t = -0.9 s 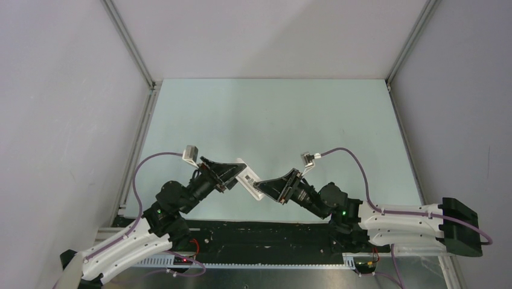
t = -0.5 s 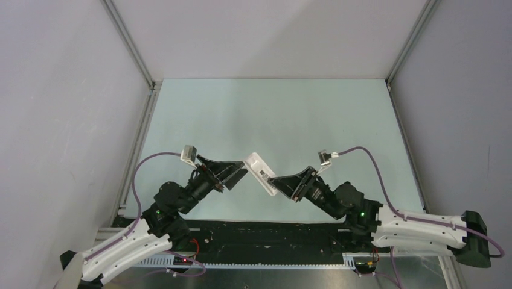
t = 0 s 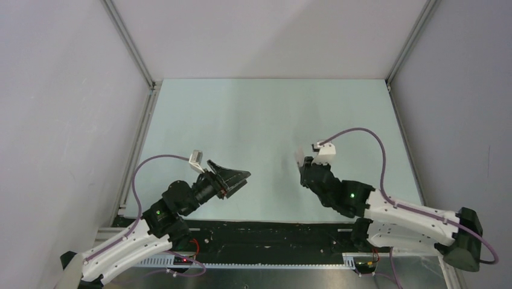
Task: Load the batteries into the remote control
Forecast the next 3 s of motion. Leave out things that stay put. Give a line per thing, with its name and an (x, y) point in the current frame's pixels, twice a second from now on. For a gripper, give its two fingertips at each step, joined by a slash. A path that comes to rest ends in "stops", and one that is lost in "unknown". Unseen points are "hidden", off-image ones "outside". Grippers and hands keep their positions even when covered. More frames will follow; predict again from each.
white remote control: (302, 163) hidden hidden hidden hidden (296, 176) (296, 176)
robot's left gripper: (246, 179)/(249, 172) (241, 182)/(246, 176) (240, 182)/(246, 176) (241, 182)/(246, 176) (240, 182)/(246, 177) (233, 178)/(244, 176) (227, 179)/(241, 177)
robot's right gripper: (301, 167)/(307, 167) (304, 168)/(309, 166) (302, 178)/(306, 176) (297, 186)/(307, 181) (274, 181)/(296, 172) (287, 165)/(307, 162) (305, 172)/(322, 169)

